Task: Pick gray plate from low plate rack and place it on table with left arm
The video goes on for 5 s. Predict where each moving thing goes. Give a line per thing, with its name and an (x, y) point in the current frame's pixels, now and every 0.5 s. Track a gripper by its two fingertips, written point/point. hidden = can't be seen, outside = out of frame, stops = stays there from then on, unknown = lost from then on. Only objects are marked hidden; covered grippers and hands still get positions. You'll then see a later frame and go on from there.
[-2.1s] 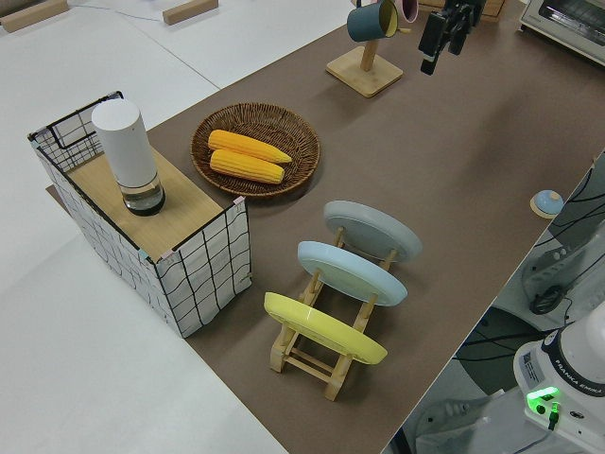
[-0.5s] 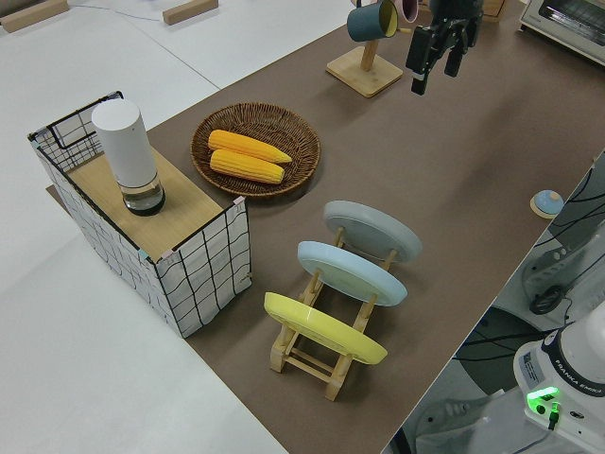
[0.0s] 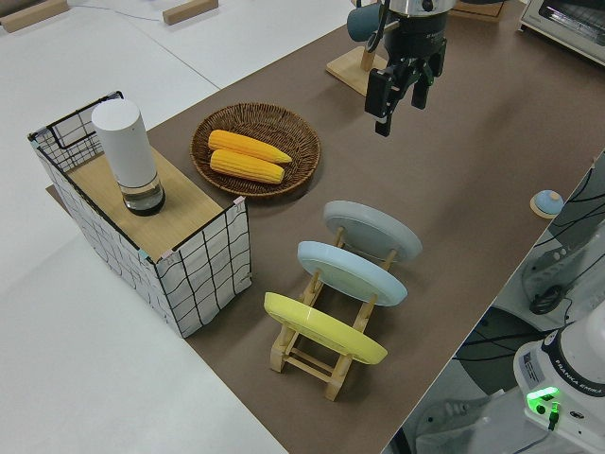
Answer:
gray plate: (372, 232) (372, 232) (372, 232) (372, 232) (373, 230) (374, 229) (377, 224) (388, 204) (404, 181) (434, 152) (460, 139)
robot's left gripper: (415, 108)/(382, 132) (404, 131)/(370, 155) (384, 169)/(351, 194) (377, 195)/(346, 220) (375, 205)/(347, 228) (364, 218)/(357, 224) (361, 218)/(358, 221) (367, 203)/(364, 206) (389, 163)/(386, 165) (420, 138)/(417, 141) (444, 128)/(441, 132)

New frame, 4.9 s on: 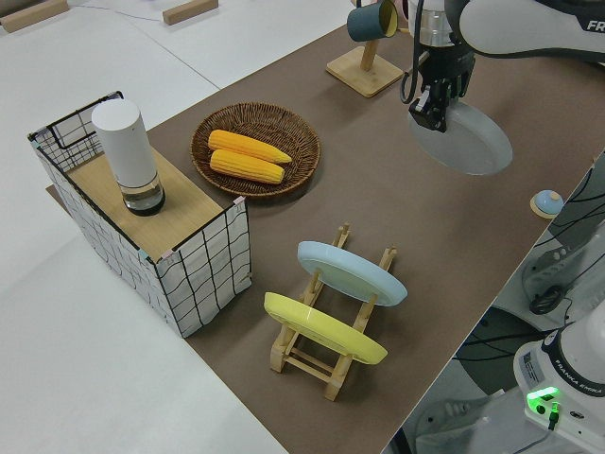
gray plate: (460, 137) (456, 150) (452, 164) (448, 176) (444, 183) (441, 189) (437, 196) (433, 201) stops
robot's left gripper: (442, 127)/(439, 131) (444, 142)/(441, 145) (435, 159)/(432, 163) (430, 176)/(427, 179) (424, 185)/(421, 188) (421, 187)/(418, 190) (431, 179)/(405, 204) (419, 160)/(388, 186) (432, 98)/(401, 124) (448, 59)/(416, 86) (443, 58)/(411, 82)

